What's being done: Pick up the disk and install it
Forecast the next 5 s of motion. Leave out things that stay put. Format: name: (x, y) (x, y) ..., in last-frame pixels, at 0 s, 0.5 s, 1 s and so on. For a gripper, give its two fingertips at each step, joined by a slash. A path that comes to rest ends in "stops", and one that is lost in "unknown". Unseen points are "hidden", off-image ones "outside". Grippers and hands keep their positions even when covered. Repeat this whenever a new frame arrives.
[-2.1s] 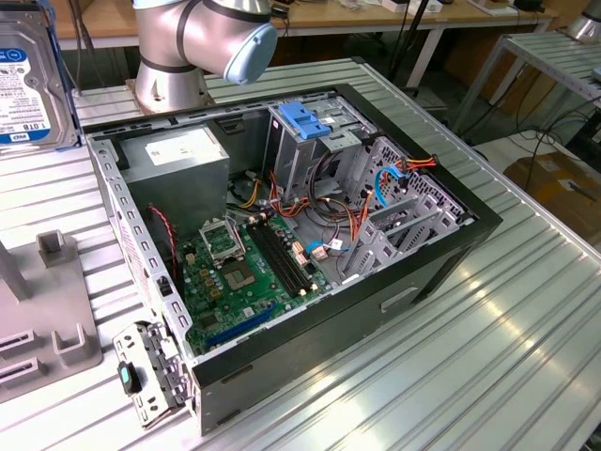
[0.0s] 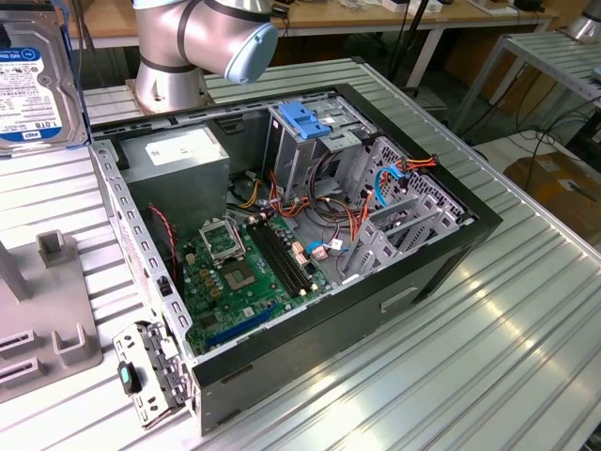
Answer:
hard disk in blue caddy: (14, 82) (22, 81) (31, 79) (40, 79) (46, 78) (49, 78) (56, 77) (66, 76) (76, 75) (89, 74) (102, 72)
gripper: outside (7, 36)/(9, 51) (19, 35)/(22, 50) (31, 34)/(34, 49) (37, 34)/(41, 48) (38, 33)/(42, 48) (40, 33)/(44, 48) (52, 32)/(56, 47) (69, 31)/(73, 45) (84, 30)/(89, 44) (100, 29)/(106, 42)

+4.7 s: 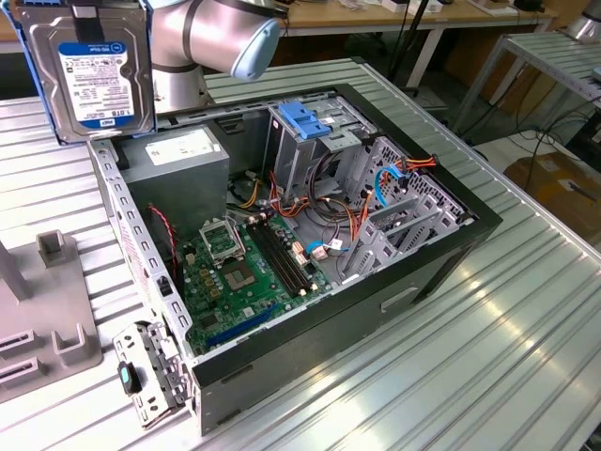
hard disk in blue caddy: (94, 73) (108, 72) (121, 70) (132, 69) (143, 68) (153, 67) (162, 66) (169, 65) (180, 64) (193, 63) (207, 61)
gripper: (90, 30)/(95, 44) (106, 29)/(112, 42) (117, 28)/(123, 41) (131, 27)/(137, 40) (142, 26)/(149, 39) (152, 25)/(159, 38) (161, 25)/(168, 37) (169, 24)/(177, 37) (179, 24)/(186, 36) (193, 23)/(201, 34) (207, 22)/(215, 33)

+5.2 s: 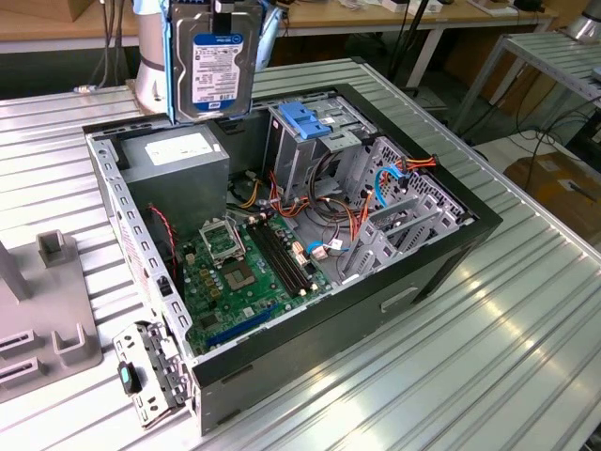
hard disk in blue caddy: (212, 61) (234, 59) (249, 57) (259, 55) (260, 55) (261, 55) (263, 55) (268, 55) (272, 54) (276, 54) (278, 54)
gripper: (214, 22)/(222, 33) (242, 20)/(250, 31) (255, 19)/(264, 30) (261, 19)/(270, 29) (262, 19)/(270, 29) (262, 18)/(271, 29) (264, 18)/(272, 29) (271, 18)/(280, 28) (278, 18)/(287, 28) stops

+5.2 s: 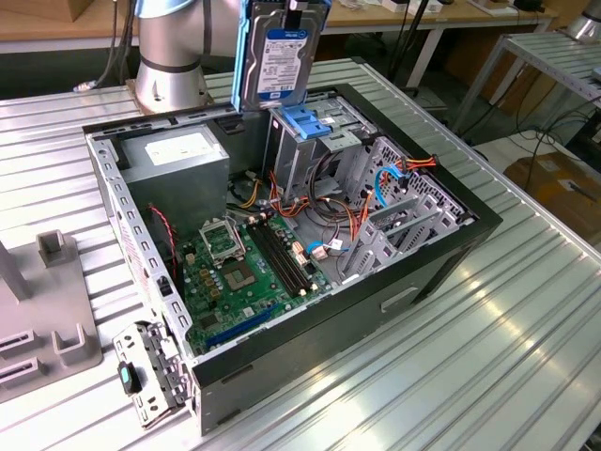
hard disk in blue caddy: (279, 54) (292, 52) (298, 51) (300, 51) (301, 49) (302, 47) stops
gripper: (283, 17)/(292, 27) (300, 16)/(309, 26) (304, 16)/(313, 26) (304, 16)/(314, 26) (304, 16)/(314, 26) (305, 15)/(314, 24) (306, 9)/(315, 19) stops

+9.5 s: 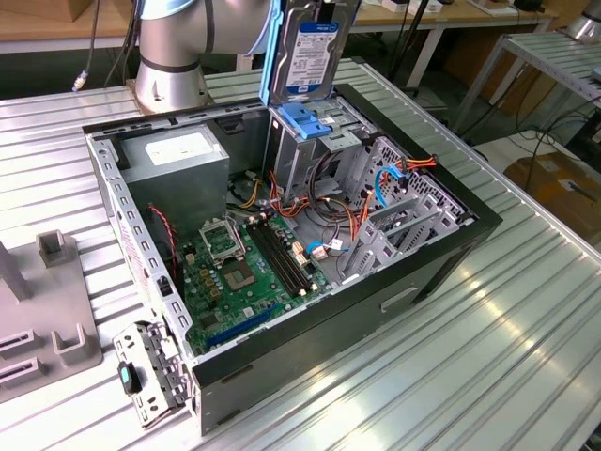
hard disk in blue caddy: (307, 46) (309, 47) (314, 49) (321, 51) (329, 53) (337, 55) (343, 56) (345, 56) (346, 56) stops
gripper: (313, 10)/(323, 20) (314, 11)/(324, 21) (316, 12)/(327, 22) (320, 14)/(331, 24) (328, 15)/(339, 25) (336, 17)/(347, 27) (351, 21)/(362, 31) stops

